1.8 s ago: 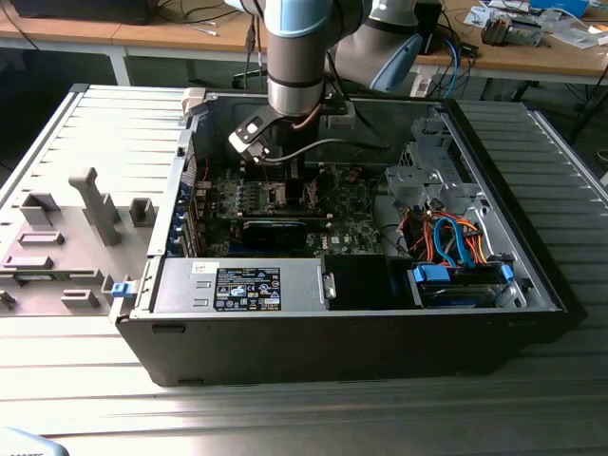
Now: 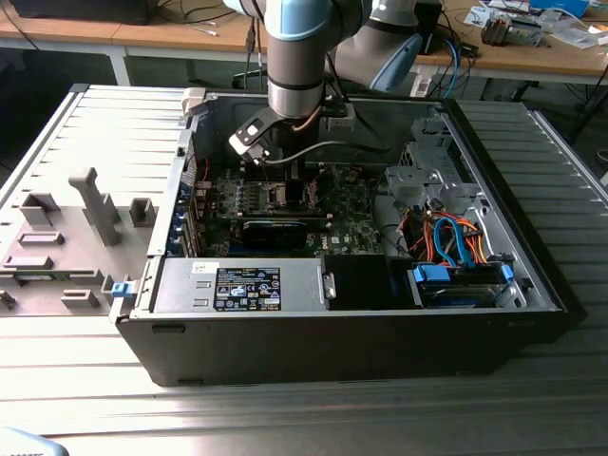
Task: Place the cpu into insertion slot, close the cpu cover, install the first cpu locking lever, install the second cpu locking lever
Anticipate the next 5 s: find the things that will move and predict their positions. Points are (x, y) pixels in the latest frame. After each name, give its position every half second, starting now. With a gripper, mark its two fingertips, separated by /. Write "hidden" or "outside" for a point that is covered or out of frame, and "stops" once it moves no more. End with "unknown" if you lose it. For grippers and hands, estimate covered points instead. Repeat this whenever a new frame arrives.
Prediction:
gripper: (293, 208)/(292, 188) (293, 206)/(292, 186) (293, 203)/(292, 186) (293, 199)/(292, 192) (292, 196)/(292, 196) (292, 196)/(292, 196) (292, 192)/(292, 192) (293, 189)/(293, 189) (293, 186)/(293, 186) (293, 183)/(293, 183) (293, 180)/(293, 180)

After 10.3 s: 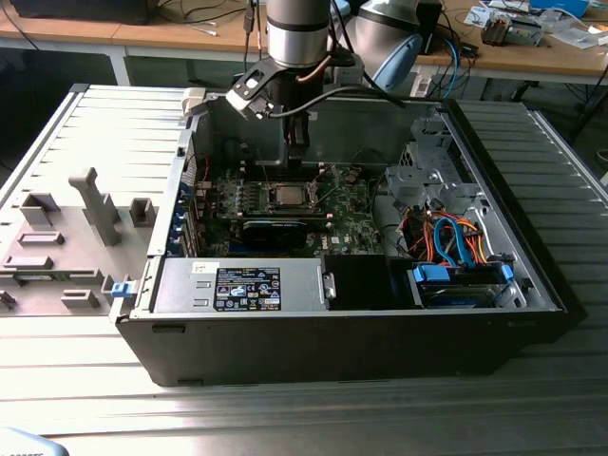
gripper: (294, 169)/(294, 169) (294, 168)/(294, 167) (294, 166)/(294, 166) (294, 163)/(294, 163) (295, 163)/(295, 163) (296, 163)/(296, 163) (297, 163)/(297, 163) (299, 163)/(299, 163) (302, 163)/(302, 163) (304, 163)/(304, 163) (307, 164)/(307, 163)

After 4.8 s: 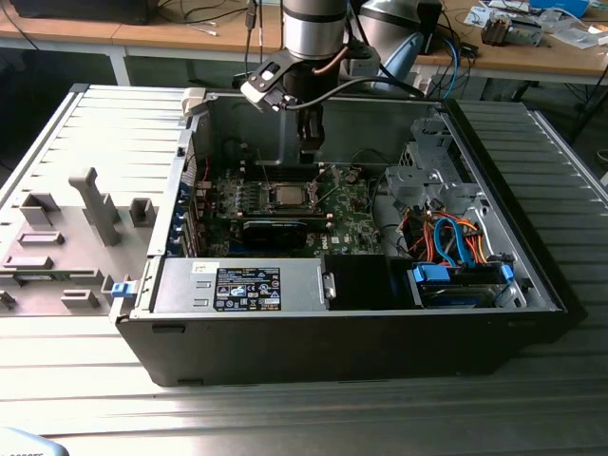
gripper: (306, 163)/(306, 163) (309, 164)/(309, 163) (311, 164)/(311, 163) (314, 164)/(314, 163) (316, 164)/(316, 163) (318, 164)/(318, 163) (321, 164)/(321, 164) (323, 164)/(323, 164) (325, 164)/(325, 164) stops

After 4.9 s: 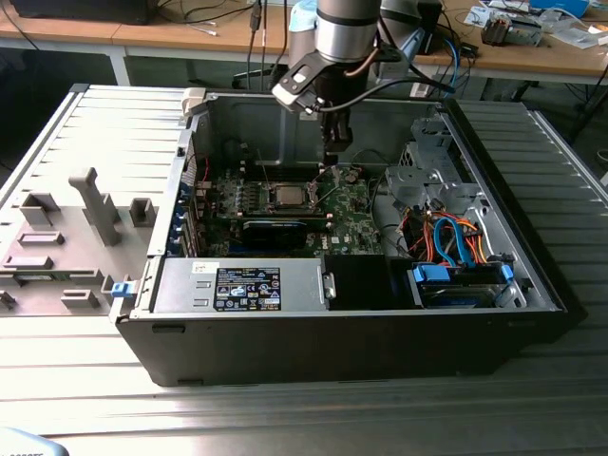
gripper: (329, 164)/(329, 164) (331, 165)/(331, 165) (333, 165)/(333, 165) (336, 166)/(336, 166) (341, 167)/(341, 166) (345, 167)/(345, 167) (347, 167)/(347, 167) (350, 168)/(350, 167) (352, 169)/(352, 168) (351, 173)/(351, 173) (350, 176)/(350, 175)

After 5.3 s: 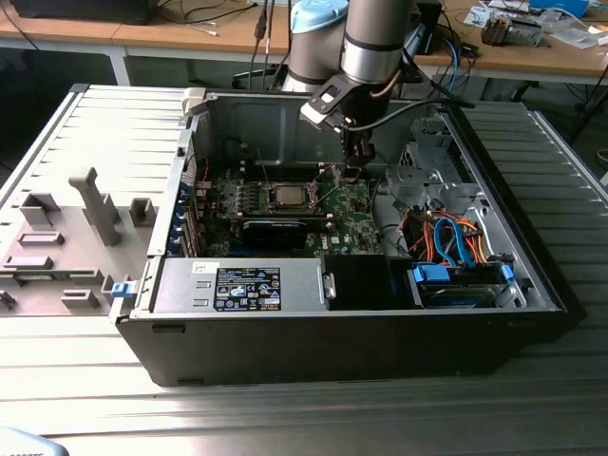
metal CPU socket cover: (325, 184) (319, 182) (314, 180) (308, 182) (294, 193) stops
gripper: (349, 176)/(349, 176) (341, 176)/(341, 176) (326, 176)/(326, 176) (322, 176)/(322, 176) (318, 176)/(318, 176) (315, 176)/(315, 176) (310, 177)/(310, 176) (306, 177)/(306, 177) (302, 178)/(302, 178) (299, 179)/(299, 179) (297, 180)/(297, 180)

